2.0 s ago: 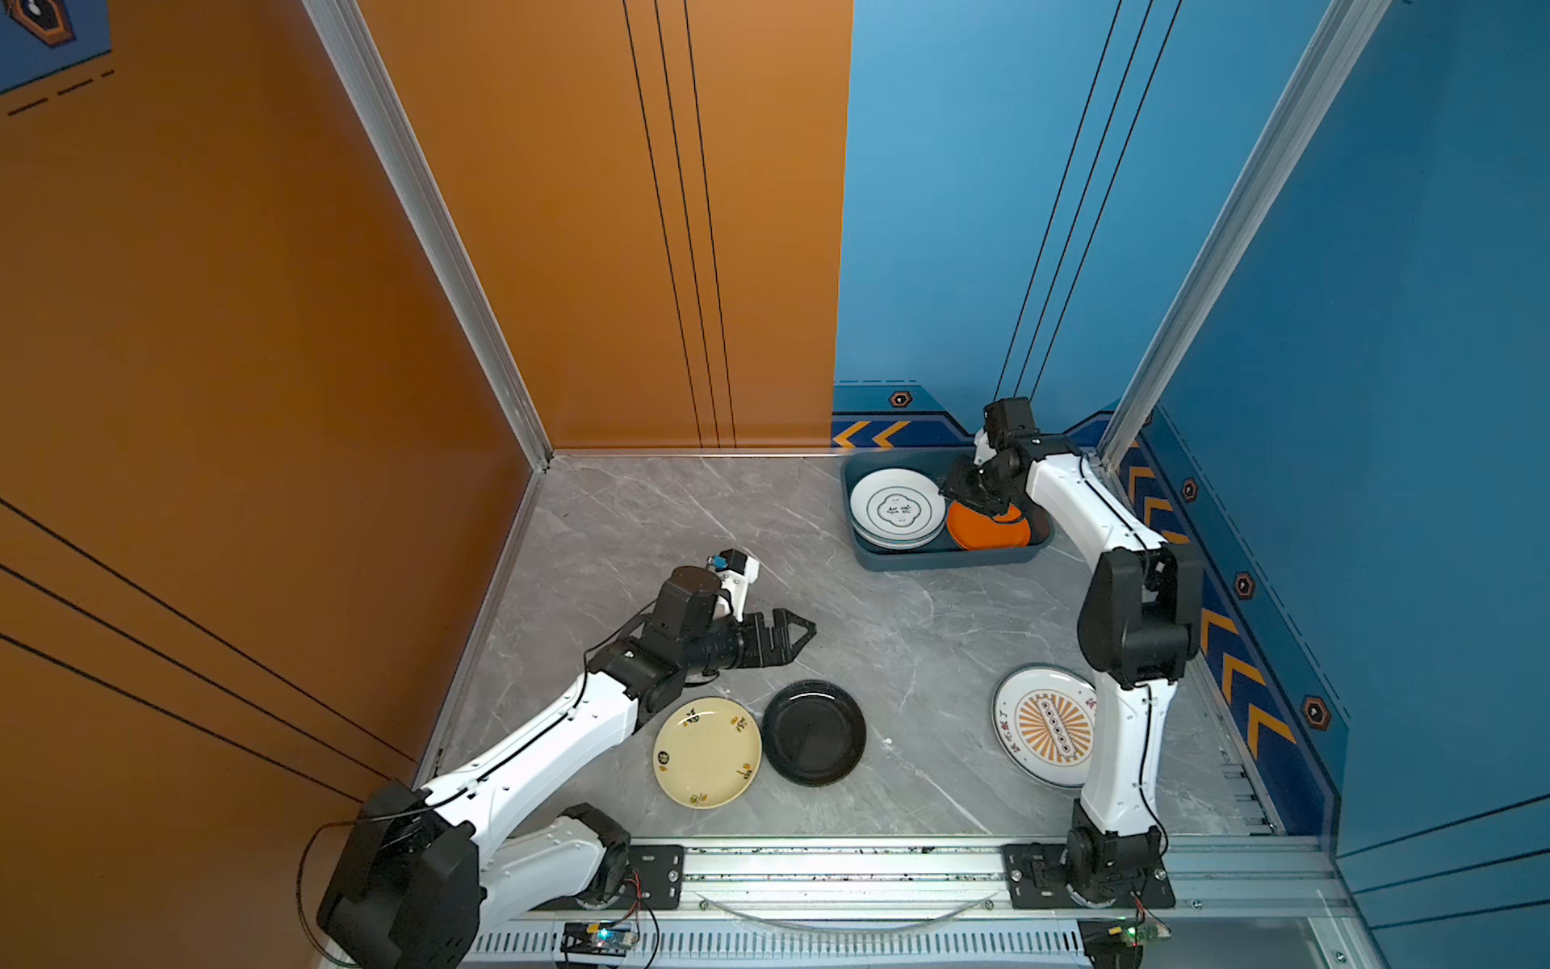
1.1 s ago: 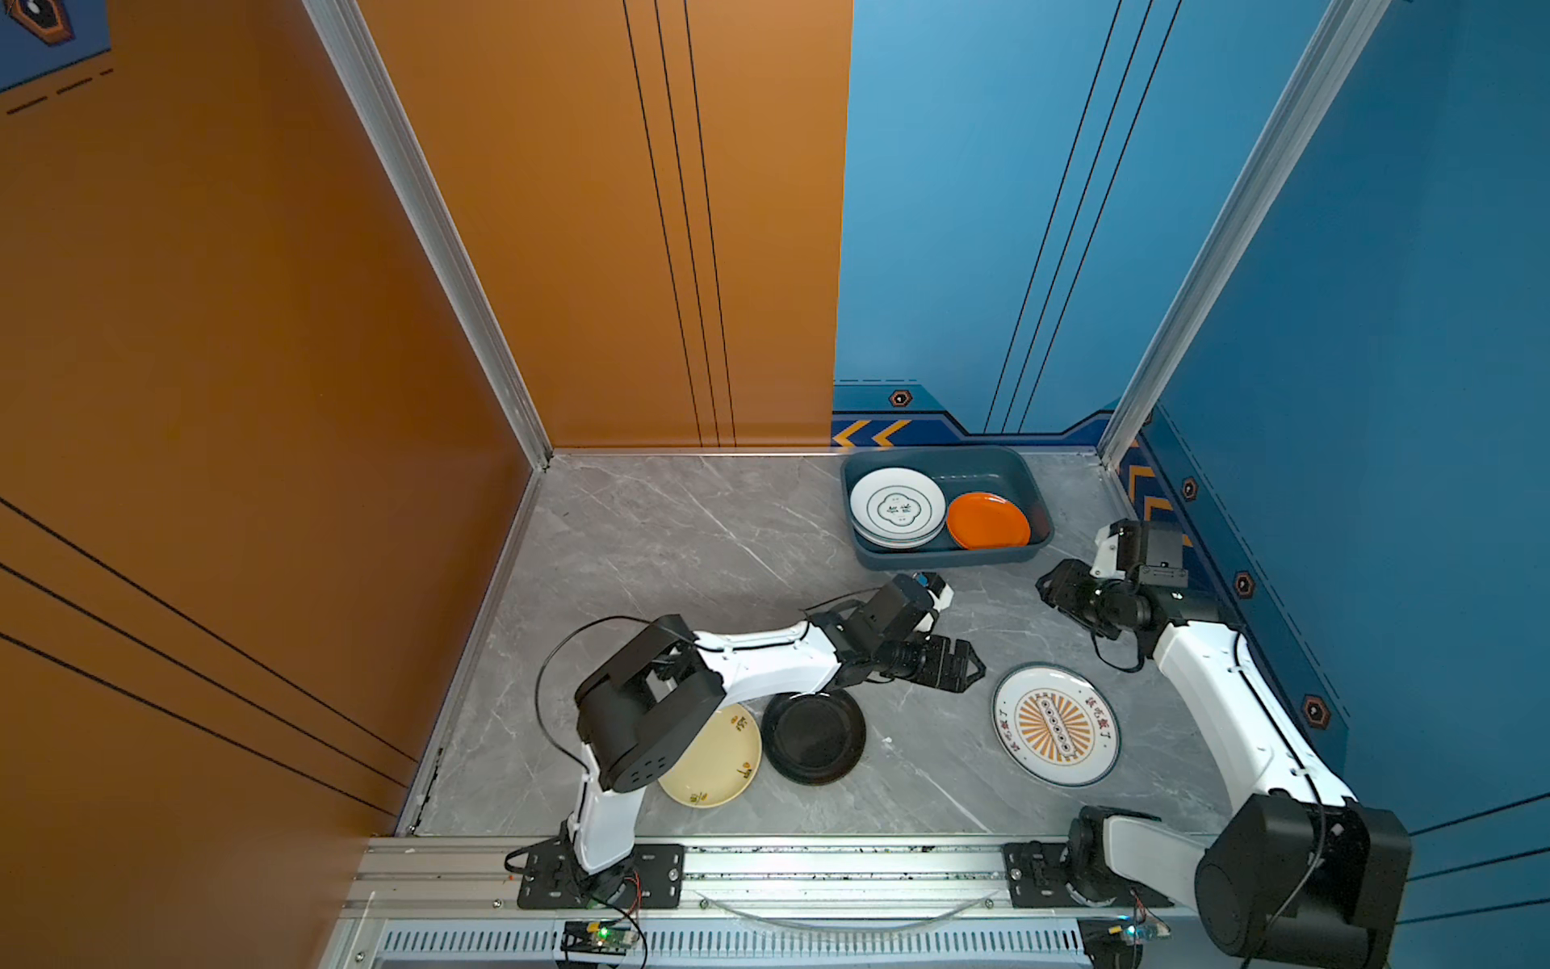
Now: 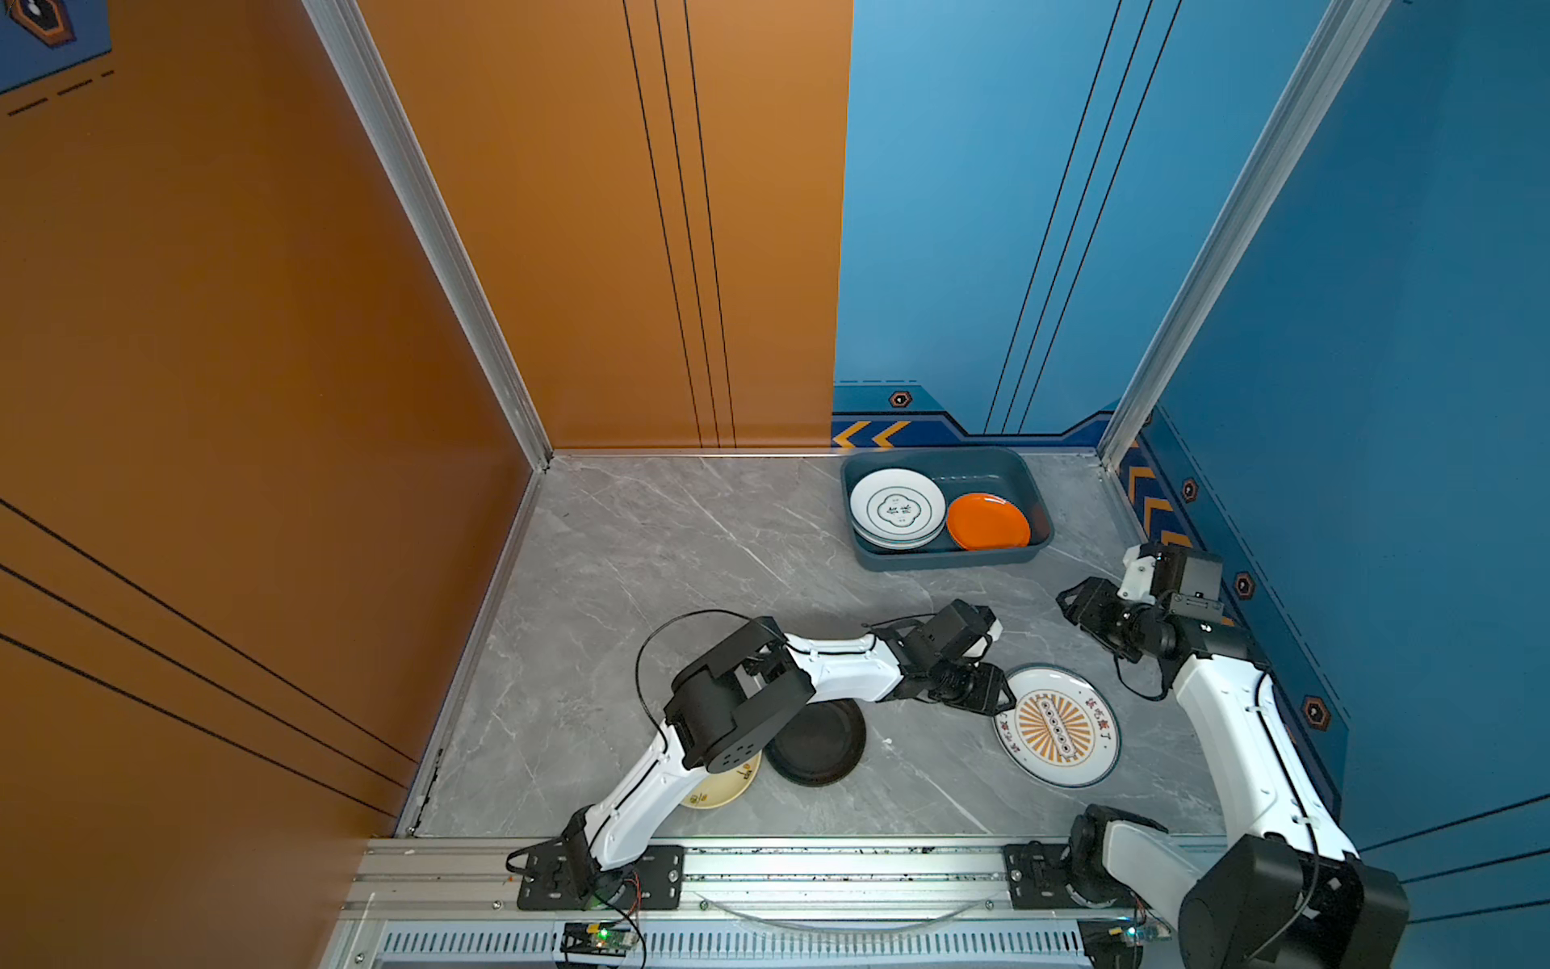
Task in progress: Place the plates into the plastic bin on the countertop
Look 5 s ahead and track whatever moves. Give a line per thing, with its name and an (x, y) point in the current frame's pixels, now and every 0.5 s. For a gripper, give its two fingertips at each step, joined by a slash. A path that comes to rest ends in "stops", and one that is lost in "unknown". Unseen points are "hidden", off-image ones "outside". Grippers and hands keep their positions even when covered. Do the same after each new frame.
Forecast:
white plate with orange sunburst: (1056, 724) (1056, 724) (1063, 729) (1039, 722) (972, 688) (924, 663) (912, 643) (905, 630) (900, 622) (895, 614) (900, 581)
robot's left gripper: (994, 700)/(1017, 705) (1001, 700)/(1014, 704) (1006, 696)/(1011, 697) (991, 690)/(994, 690) (922, 654)/(924, 654) (876, 640)/(878, 639) (861, 623)/(863, 622) (851, 605)/(853, 605) (848, 600)/(850, 599) (846, 599)/(848, 598) (831, 601)/(848, 595)
robot's right gripper: (1059, 597)/(1084, 616) (1059, 597)/(1084, 616) (1059, 598)/(1084, 617) (1057, 600)/(1082, 619) (1044, 607)/(1066, 625) (1009, 602)/(1028, 618) (975, 614)/(999, 633) (946, 620)/(965, 633) (931, 611)/(940, 619) (925, 609)/(927, 612) (917, 604)/(918, 606)

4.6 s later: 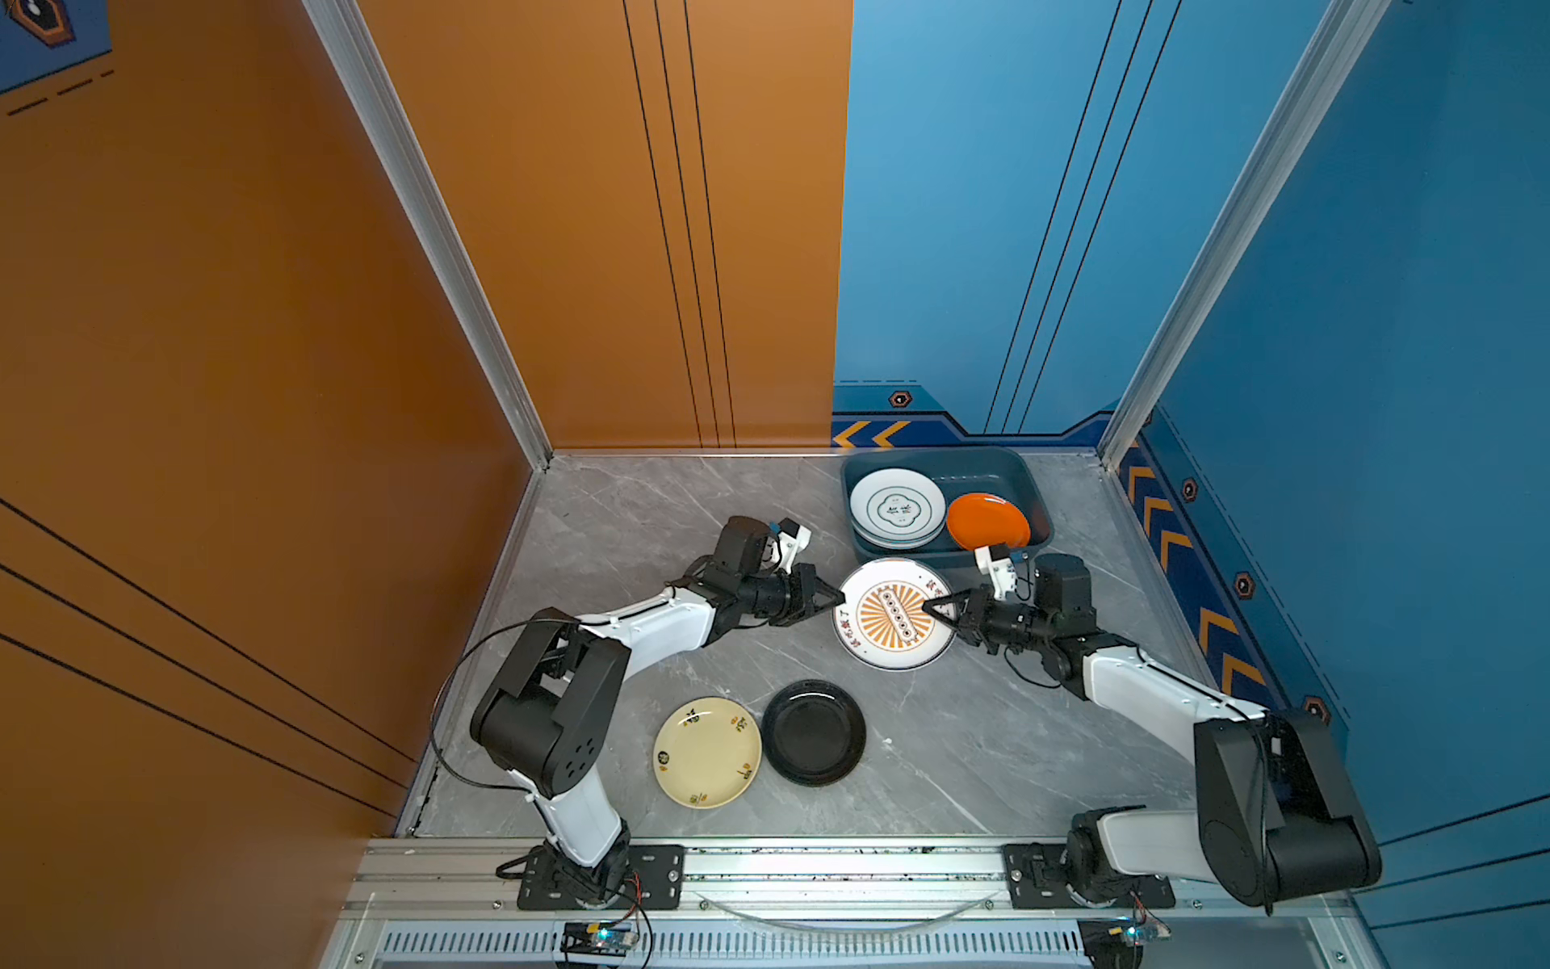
white plate with orange sunburst: (894, 613) (901, 573) (909, 534) (914, 517) (917, 506) (910, 505) stops
robot's left gripper: (844, 600)/(845, 599) (827, 600)/(849, 592) (781, 605)/(823, 596) (743, 615)/(785, 602) (735, 630)/(777, 616) stops
robot's right gripper: (924, 608)/(925, 610) (917, 596)/(918, 598) (938, 534)/(940, 536) (954, 494)/(956, 496) (949, 503)/(951, 505) (933, 506)/(943, 514) (928, 506)/(946, 515) (935, 503)/(955, 510) (925, 567)/(950, 576) (895, 703)/(920, 709) (866, 716)/(887, 719)

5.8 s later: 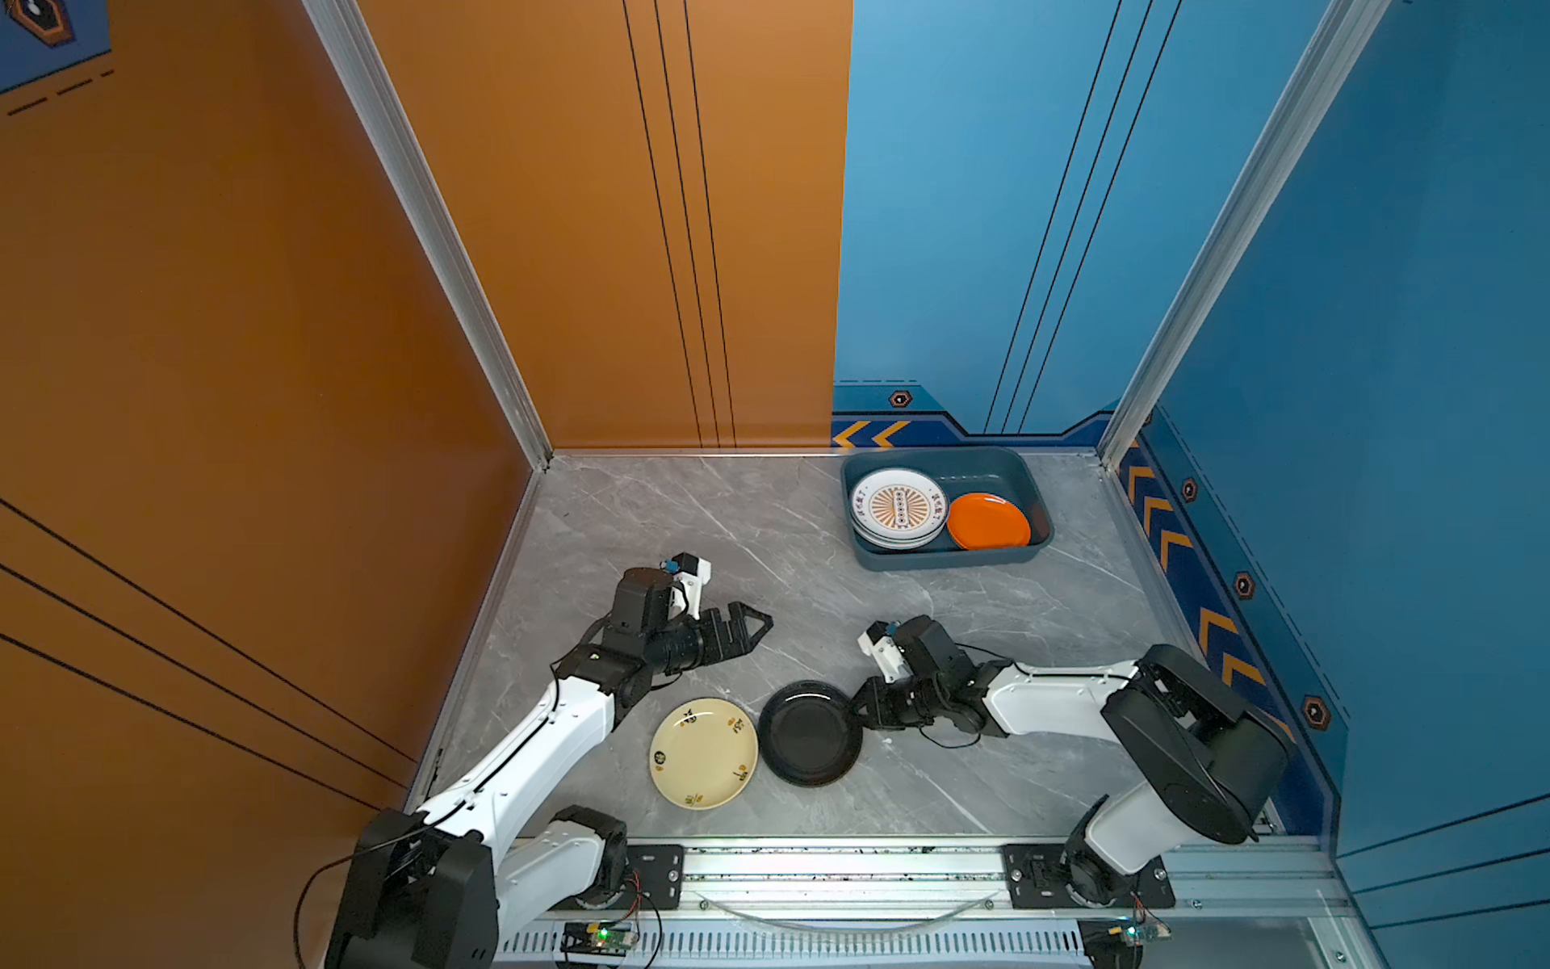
black plate: (809, 732) (823, 717) (857, 664) (865, 647) (867, 647) (868, 646) (869, 643) (869, 635) (933, 568) (990, 518) (1003, 512)
robot's left gripper: (728, 635)/(770, 622) (730, 635)/(772, 621) (769, 648)/(809, 637) (816, 651)/(836, 646) (840, 648)/(848, 645) (847, 643)/(850, 642) (846, 638)/(849, 637) (846, 644)/(864, 638) (823, 644)/(858, 639) (778, 634)/(818, 628) (749, 637)/(789, 628)
robot's right gripper: (844, 716)/(849, 716) (862, 704)/(864, 704) (899, 658)/(901, 659) (906, 644)/(908, 645) (907, 644)/(908, 644) (900, 642)/(908, 648) (886, 637)/(890, 640) (890, 630)/(892, 632) (937, 577)/(939, 579) (1021, 509)/(1025, 511) (1032, 507)/(1035, 508)

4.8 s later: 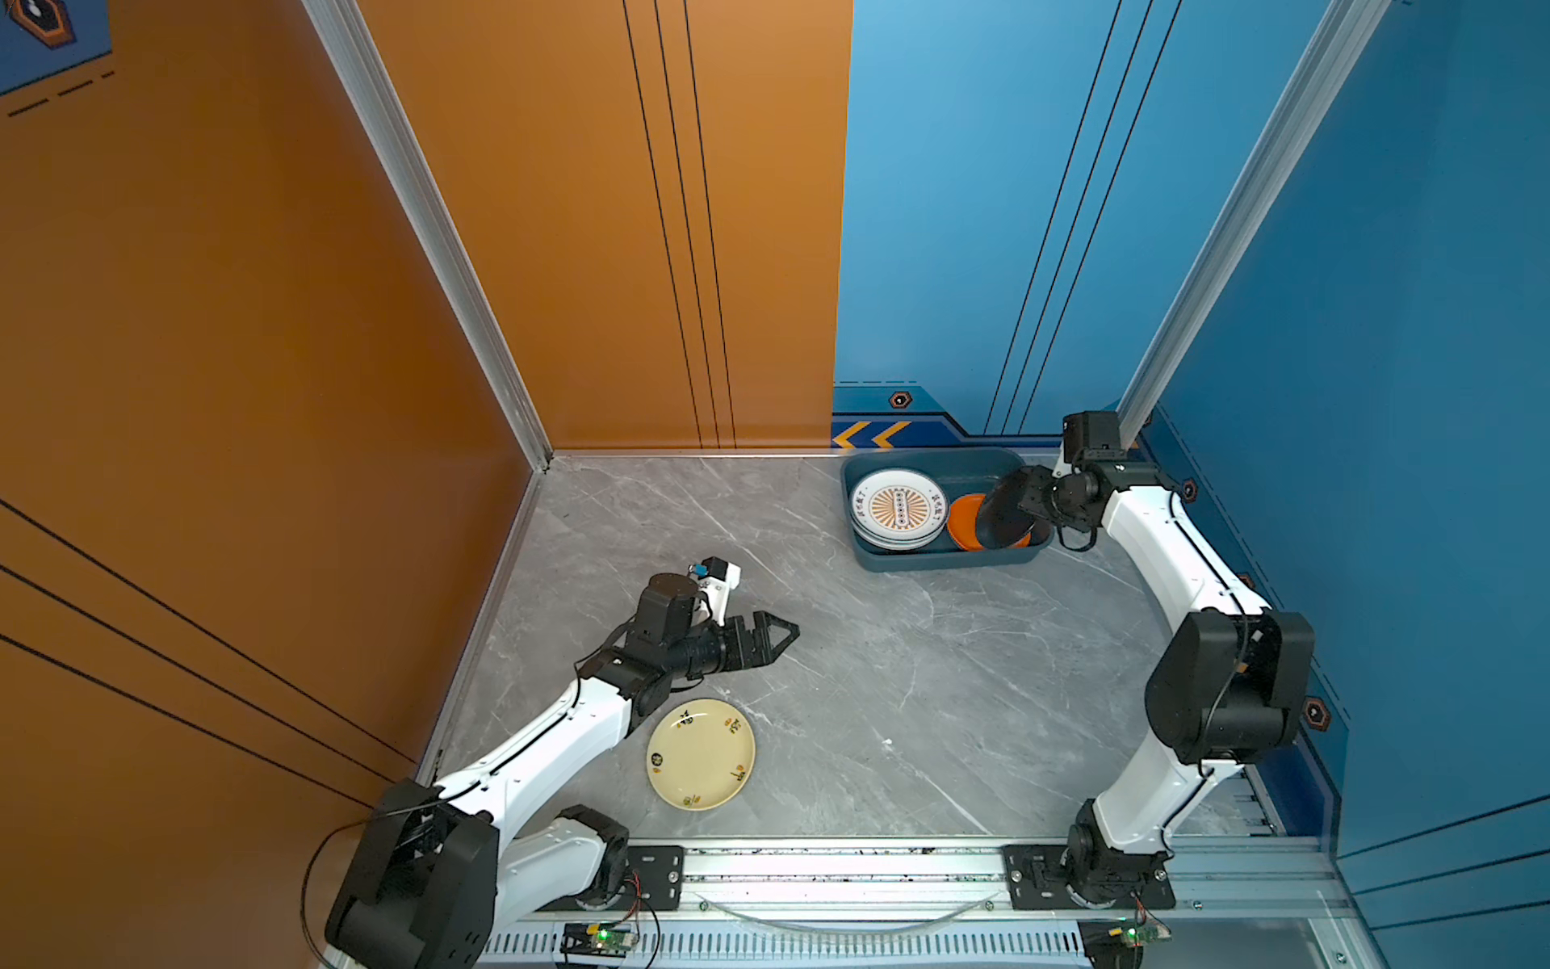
robot's left gripper: (756, 638)/(796, 630) (748, 639)/(787, 630) (748, 639)/(787, 630) (748, 641)/(786, 630) (748, 641)/(787, 631) (744, 641)/(783, 630) (685, 625)/(723, 601) (666, 636)/(702, 607) stops
robot's right gripper: (1035, 502)/(1038, 504) (1029, 507)/(1033, 508) (1030, 508)/(1034, 510) (1022, 518)/(1034, 523) (1023, 522)/(1042, 529) (1030, 510)/(1053, 519) (895, 594)/(917, 599) (794, 691)/(815, 692) (749, 717)/(770, 717) (731, 724)/(747, 724) (734, 731)/(741, 731)

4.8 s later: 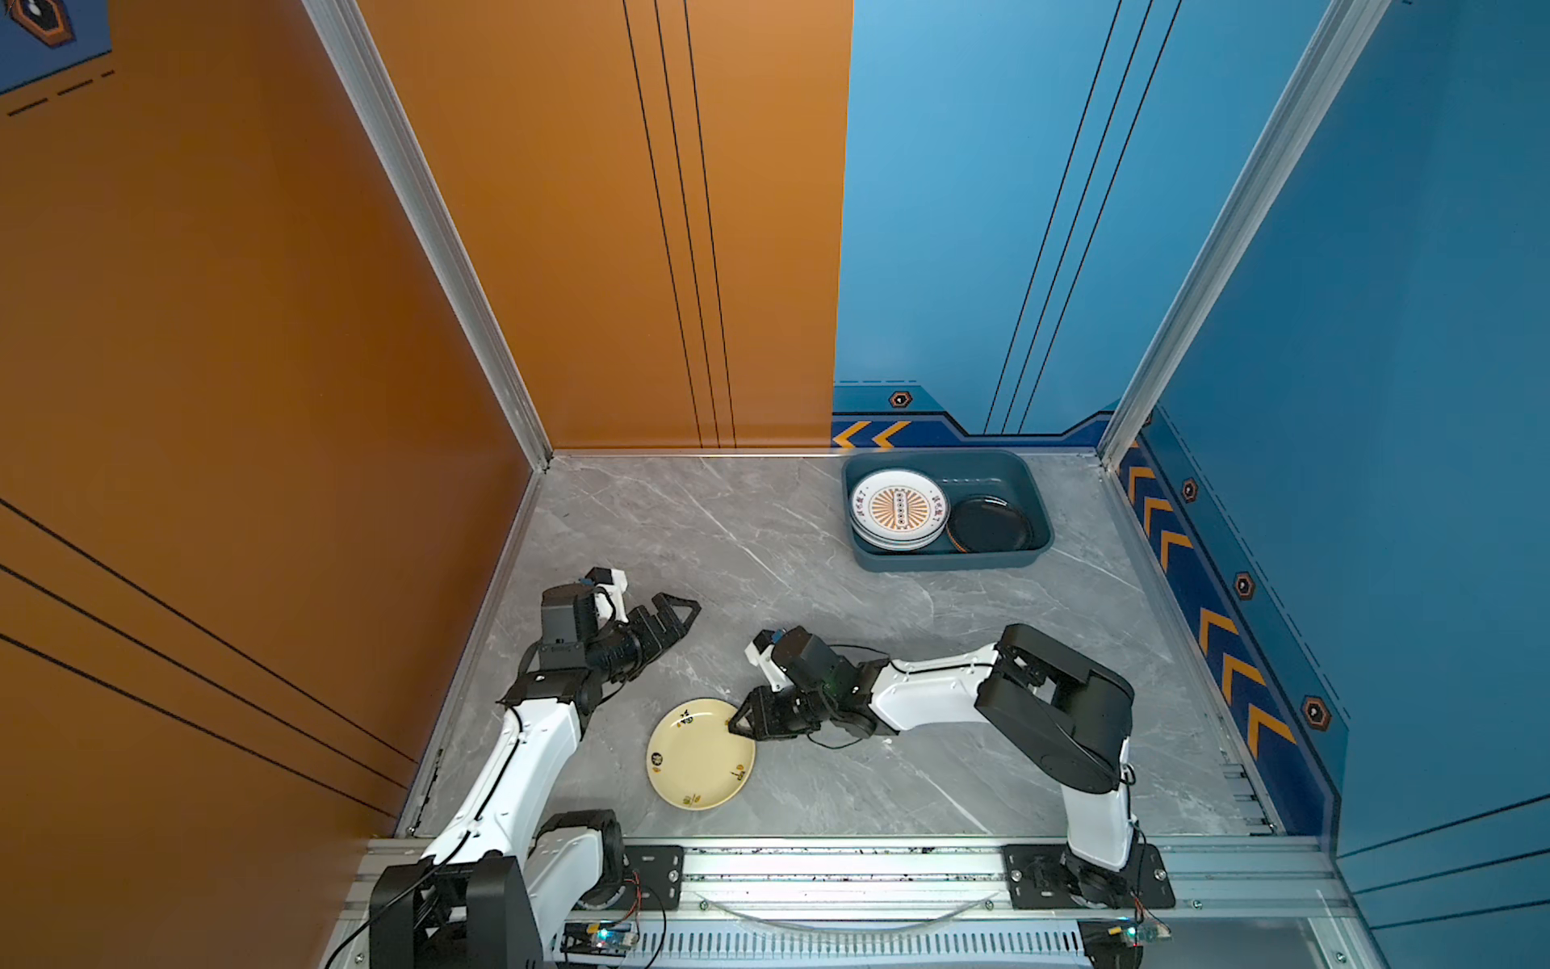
cream yellow plate: (700, 753) (733, 721) (765, 688) (800, 661) (838, 642) (840, 640) (850, 638) (860, 637) (862, 632) (882, 622) (937, 575)
robot's left gripper: (662, 637)/(697, 607) (663, 636)/(697, 606) (671, 639)/(706, 609) (713, 648)/(748, 624) (776, 640)/(798, 629) (813, 630)/(821, 625) (827, 621)/(830, 619) (839, 626)/(841, 624) (838, 622)/(842, 619) (837, 633)/(860, 618) (813, 625)/(853, 620)
robot's right gripper: (731, 729)/(743, 729) (740, 730)/(743, 730) (790, 697)/(792, 697) (858, 638)/(860, 638) (880, 635)/(882, 636) (882, 633)/(884, 633) (883, 624)/(892, 628) (870, 631)/(880, 637) (870, 626)/(874, 629) (893, 624)/(895, 626) (966, 561)/(970, 563)

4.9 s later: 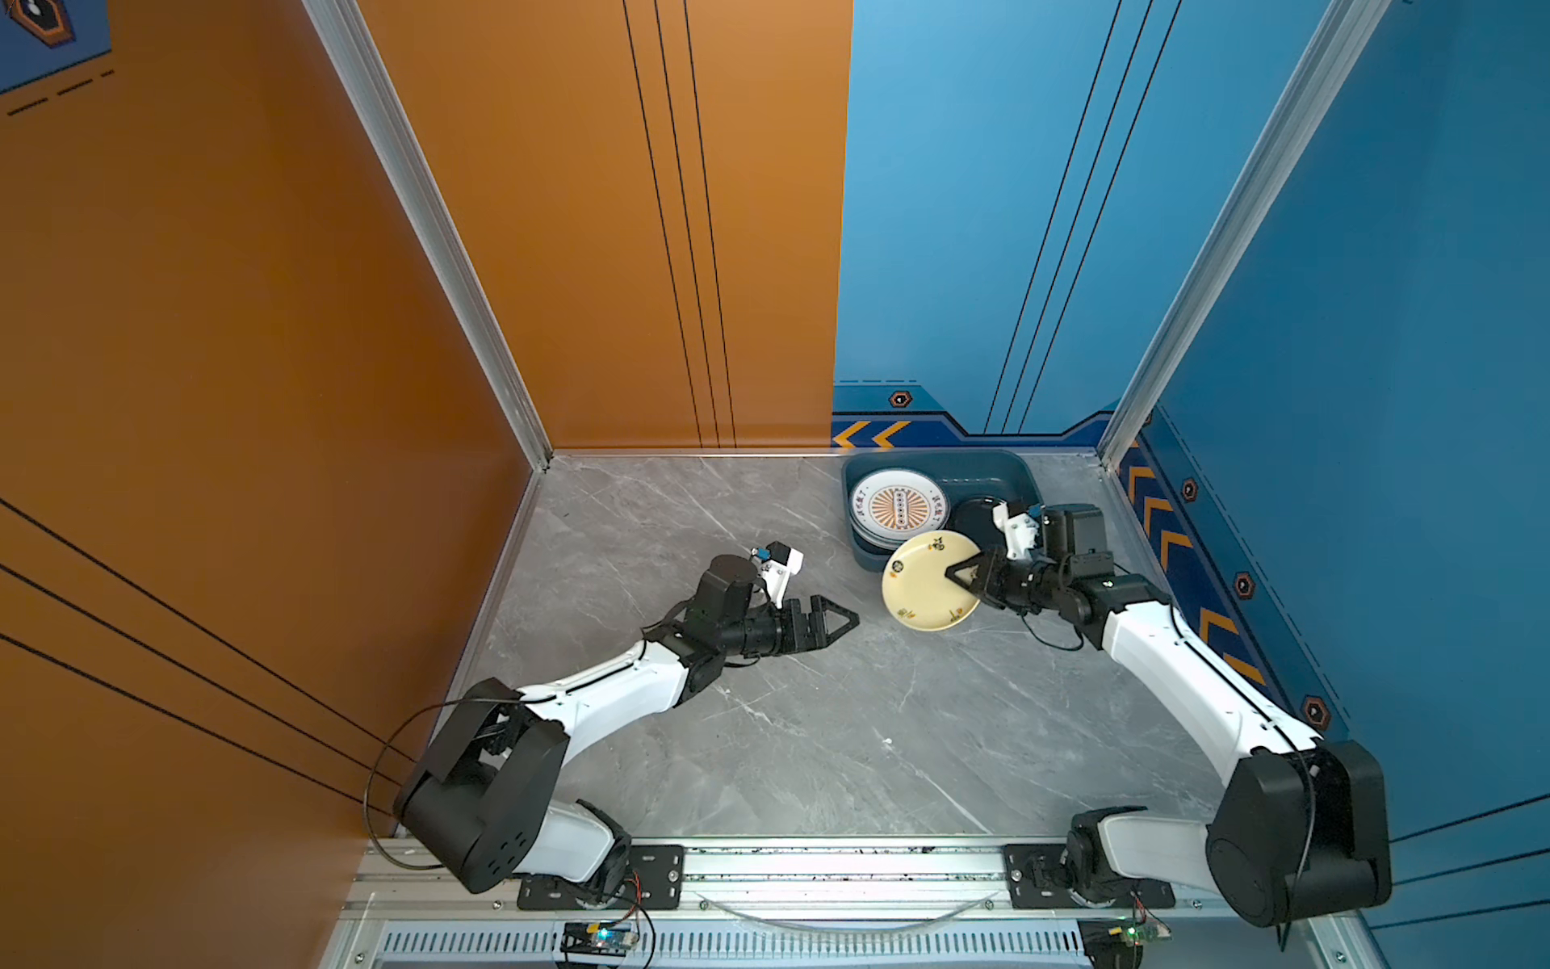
cream yellow plate: (932, 579) (955, 558) (978, 537) (1000, 516) stops
robot's left gripper: (822, 629)/(858, 621) (775, 633)/(820, 628) (752, 630)/(796, 624) (743, 630)/(786, 621) (742, 633)/(785, 625) (739, 636)/(782, 629) (732, 642)/(775, 635) (646, 616)/(706, 610) (593, 609)/(655, 602) (603, 589)/(661, 584) (619, 583)/(676, 584)
robot's right gripper: (948, 573)/(952, 575) (1016, 518)/(1021, 521) (1022, 512)/(1027, 515) (1020, 512)/(1024, 515) (1016, 519)/(1027, 525) (1022, 521)/(1038, 529) (1037, 519)/(1060, 530) (1019, 567)/(1067, 580) (1022, 608)/(1072, 618) (1022, 586)/(1081, 599) (1017, 580)/(1077, 591)

